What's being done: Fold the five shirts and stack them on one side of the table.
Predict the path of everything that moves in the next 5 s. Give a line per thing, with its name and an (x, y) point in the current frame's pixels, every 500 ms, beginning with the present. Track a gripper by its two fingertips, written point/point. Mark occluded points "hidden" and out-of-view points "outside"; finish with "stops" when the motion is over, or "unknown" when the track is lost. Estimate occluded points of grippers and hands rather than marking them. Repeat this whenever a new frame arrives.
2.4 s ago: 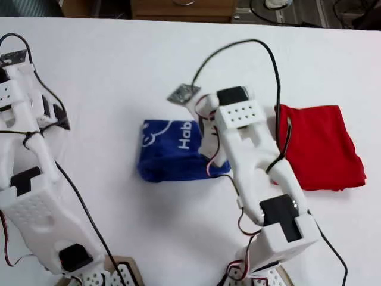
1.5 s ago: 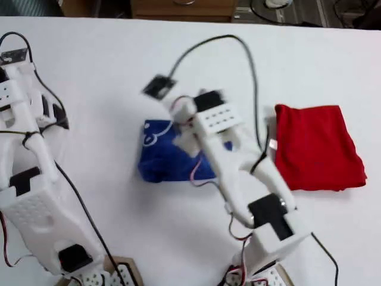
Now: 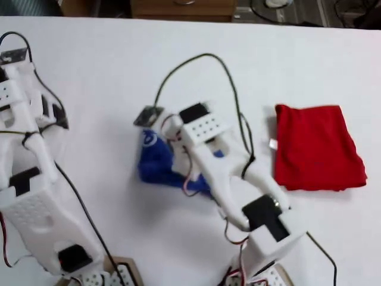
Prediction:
blue shirt with white lettering: (185, 158) (186, 159) (186, 159) (187, 159) (188, 158) (189, 154) (190, 150) (190, 151) (190, 151) (190, 151) (189, 154)
left gripper: (68, 129)/(48, 132) (68, 129)/(48, 132) (68, 129)/(48, 132) (68, 129)/(48, 132) (69, 129)/(48, 132) (69, 129)/(48, 132) (69, 129)/(48, 132) (133, 136)/(112, 135) (158, 149)/(140, 144) (178, 158)/(160, 150) (183, 160)/(164, 152)
right gripper: (199, 169)/(194, 172) (221, 143)/(214, 148) (230, 130)/(221, 137) (230, 128)/(222, 134) (230, 126)/(224, 131) (229, 118)/(223, 122) (228, 109)/(222, 114) (239, 100)/(229, 107) (252, 107)/(241, 114) (259, 114)/(248, 120) (254, 115)/(243, 121)

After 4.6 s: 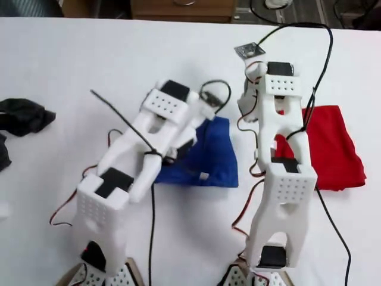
left gripper: (183, 159)/(164, 150) (183, 161)/(164, 153) (157, 166)/(145, 157) (154, 175)/(142, 167) (156, 172)/(145, 166) (124, 148)/(111, 144) (78, 136)/(63, 134) (48, 143)/(33, 142) (40, 146)/(25, 144) (34, 148)/(19, 147) (29, 150)/(15, 149)
right gripper: (258, 114)/(247, 120) (253, 116)/(242, 122) (255, 113)/(244, 119) (255, 114)/(243, 120) (255, 116)/(243, 122) (242, 117)/(232, 123) (227, 118)/(218, 123) (224, 114)/(217, 118) (219, 109)/(212, 115) (204, 113)/(195, 119) (192, 117)/(182, 125)

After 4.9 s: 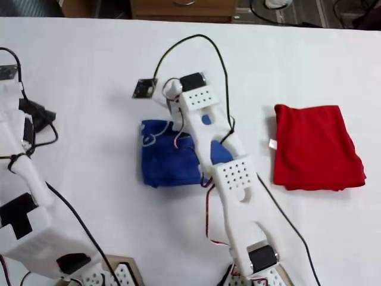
blue shirt with white lettering: (188, 150) (190, 154) (192, 159) (195, 158) stops
right gripper: (192, 116)/(181, 123) (194, 124)/(186, 130) (196, 132)/(192, 136) (207, 130)/(202, 134) (213, 117)/(201, 125) (202, 134)/(192, 141) (196, 137)/(192, 141) (204, 131)/(198, 136) (210, 123)/(199, 131) (213, 119)/(199, 128) (208, 128)/(197, 136)

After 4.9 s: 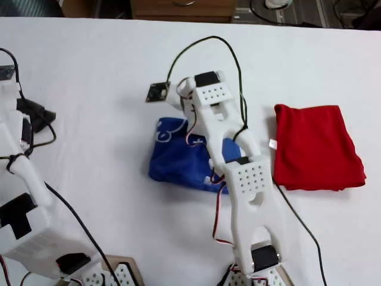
blue shirt with white lettering: (195, 155) (196, 159) (199, 163) (203, 167) (208, 167) (215, 160) (222, 154) (223, 154) (226, 153) (228, 153) (227, 150)
left gripper: (27, 151)/(13, 150) (27, 151)/(13, 150) (29, 151)/(14, 150) (30, 150)/(16, 149) (56, 148)/(41, 147) (117, 143)/(103, 142) (171, 139)/(157, 139) (188, 142)/(175, 140) (195, 143)/(187, 142) (204, 143)/(199, 142) (205, 141)/(201, 141)
right gripper: (209, 126)/(197, 135) (203, 136)/(198, 140) (211, 137)/(206, 140) (219, 137)/(214, 141) (227, 137)/(223, 140) (238, 134)/(233, 138) (246, 132)/(241, 136) stops

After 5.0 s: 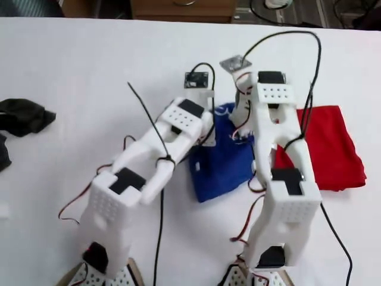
blue shirt with white lettering: (227, 150) (252, 145) (276, 140) (298, 142) (311, 141) (321, 138) (318, 144) stops
left gripper: (205, 141)/(201, 141) (226, 139)/(222, 138) (248, 136)/(243, 135) (265, 143)/(260, 142) (238, 121)/(218, 123) (209, 104)/(184, 110) (188, 102)/(163, 109) (167, 99)/(140, 108) (155, 100)/(129, 109) (135, 96)/(111, 107) (118, 102)/(93, 111)
right gripper: (246, 129)/(242, 133) (276, 128)/(271, 131) (305, 127)/(299, 130) (329, 132)/(324, 135) (342, 132)/(337, 134) (351, 129)/(346, 131) (350, 135)/(343, 136) (353, 124)/(341, 123) (304, 112)/(291, 113) (288, 112)/(276, 115) (298, 115)/(285, 117)

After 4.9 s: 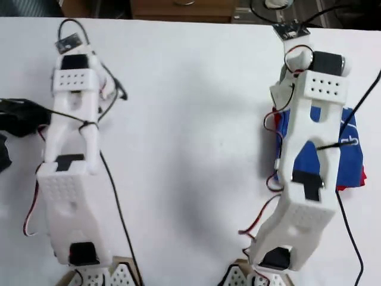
dark gray shirt: (9, 130) (9, 130) (9, 130) (9, 130) (9, 129) (9, 128) (12, 120) (78, 118) (123, 128) (136, 136) (136, 136)
white shirt: (2, 210) hidden hidden hidden hidden hidden hidden (80, 146) (99, 158) (111, 166) (110, 166)
teal shirt: hidden hidden hidden hidden hidden hidden hidden (29, 146) (46, 157) (59, 159) (47, 165)
left gripper: (126, 98)/(101, 108) (87, 119)/(63, 124) (54, 137)/(30, 137) (48, 143)/(21, 143) outside outside outside (104, 128)/(93, 126) (96, 132)/(73, 130) (78, 149)/(50, 151) outside
right gripper: (295, 107)/(282, 109) (308, 148)/(296, 149) (313, 180)/(301, 181) (286, 177)/(274, 180) (265, 177)/(254, 182) (244, 177)/(233, 184) (240, 181)/(230, 188) (249, 186)/(239, 193) (253, 188)/(243, 194) (229, 193)/(220, 201) (210, 197)/(202, 205)

